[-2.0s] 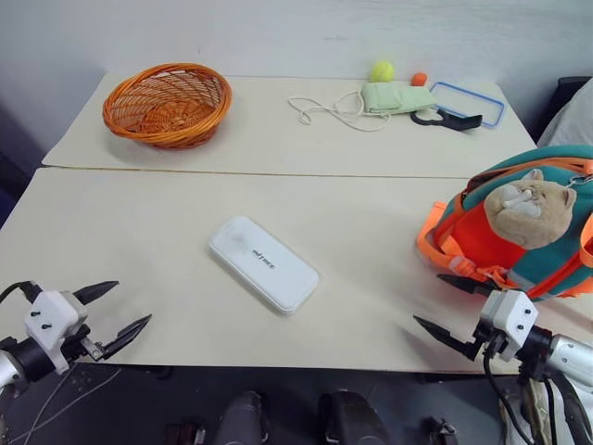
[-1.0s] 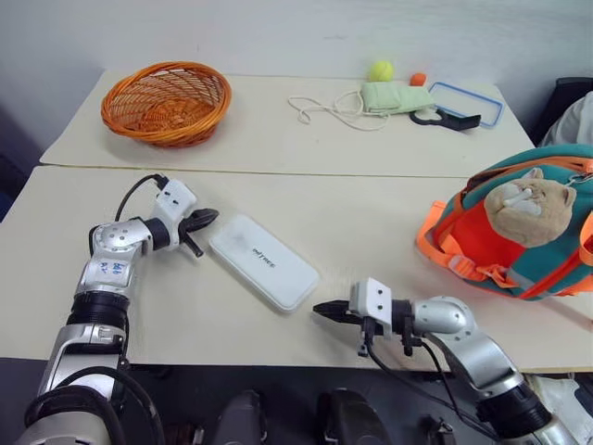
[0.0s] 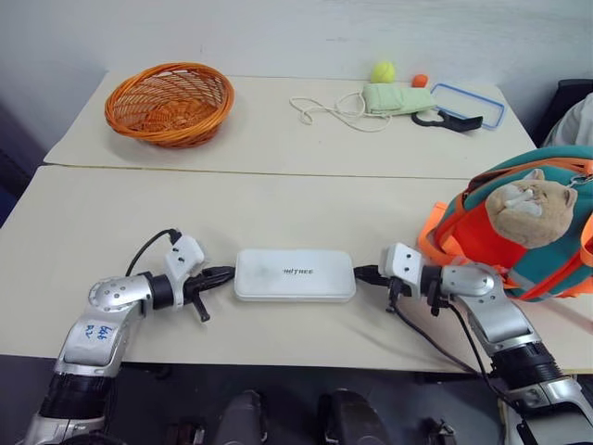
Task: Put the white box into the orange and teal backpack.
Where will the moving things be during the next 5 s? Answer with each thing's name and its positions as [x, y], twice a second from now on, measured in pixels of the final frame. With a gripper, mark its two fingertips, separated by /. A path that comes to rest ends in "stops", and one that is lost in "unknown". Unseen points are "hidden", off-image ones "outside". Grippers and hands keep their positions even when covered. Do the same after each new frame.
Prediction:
white box: [295, 275] [295, 275] [289, 276] [287, 275] [286, 273] [287, 268] [292, 248] [276, 213] [261, 213] [245, 213] [216, 198]
orange and teal backpack: [528, 223] [528, 223] [528, 223] [528, 223] [528, 223] [528, 223] [528, 223] [528, 223] [527, 222] [525, 221] [496, 217]
beige plush keychain: [530, 210] [530, 210] [530, 210] [530, 210] [530, 210] [530, 210] [530, 210] [528, 209] [515, 200] [503, 192] [451, 184]
left gripper: [235, 270]/[235, 273] [213, 270]/[215, 270] [244, 269]/[254, 253] [249, 273]/[260, 259] [254, 278]/[265, 265] [266, 278]/[277, 267] [274, 270]/[283, 268] [259, 250]/[268, 251] [246, 250]/[254, 252] [232, 249]/[241, 253] [210, 237]/[218, 242]
right gripper: [353, 271]/[353, 273] [359, 268]/[359, 270] [346, 267]/[346, 269] [344, 268]/[344, 271] [342, 270]/[342, 272] [340, 271]/[340, 274] [339, 275]/[339, 277] [362, 277]/[362, 280] [404, 267]/[401, 270] [445, 256]/[440, 260] [437, 247]/[429, 251]

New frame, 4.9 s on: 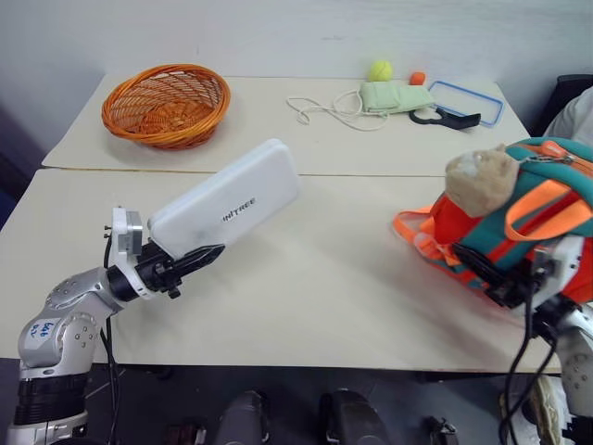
white box: [226, 203] [174, 180] [168, 183] [216, 203] [263, 214] hidden hidden hidden hidden hidden hidden
orange and teal backpack: [519, 219] [404, 211] [360, 213] [363, 217] [367, 215] [369, 213] [357, 217] [359, 213] stops
beige plush keychain: [481, 182] [331, 194] [284, 214] [295, 239] [300, 236] [305, 233] [300, 252] [304, 245] [266, 205] [278, 227] [290, 236]
left gripper: [217, 241]/[225, 246] [180, 222]/[187, 226] [173, 225]/[178, 231] [204, 233]/[208, 246] [253, 223]/[254, 239] [321, 193]/[321, 215] [261, 200]/[265, 246] [295, 204]/[300, 270] [246, 171]/[254, 209] [218, 170]/[222, 179] [244, 198]/[251, 237]
right gripper: [460, 242]/[452, 246] [348, 266]/[338, 274] [323, 278]/[314, 287] [332, 275]/[323, 283] [339, 269]/[331, 277] [333, 268]/[324, 276] [329, 268]/[320, 275] [327, 262]/[319, 268] [326, 258]/[318, 265] stops

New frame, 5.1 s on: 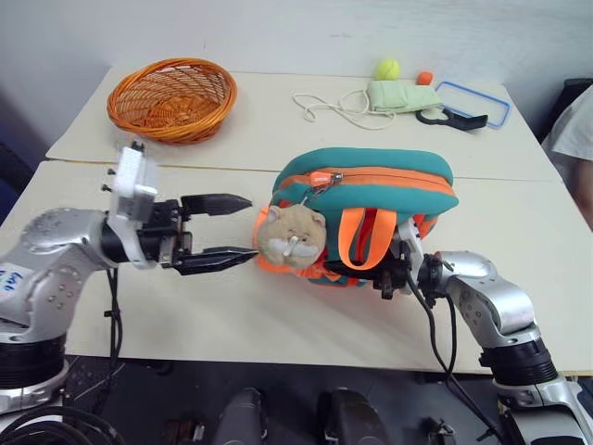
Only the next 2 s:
orange and teal backpack: [360, 213] [358, 213] [350, 202] stops
beige plush keychain: [292, 236] [290, 235] [230, 168] [248, 238] [244, 243]
left gripper: [252, 204]/[259, 252] [276, 221]/[284, 250] [220, 166]/[226, 180] [237, 234]/[247, 245] [213, 255]/[228, 282]
right gripper: [332, 259]/[323, 265] [332, 259]/[323, 265] [329, 255]/[321, 261] [333, 241]/[325, 245] [373, 251]/[356, 273]

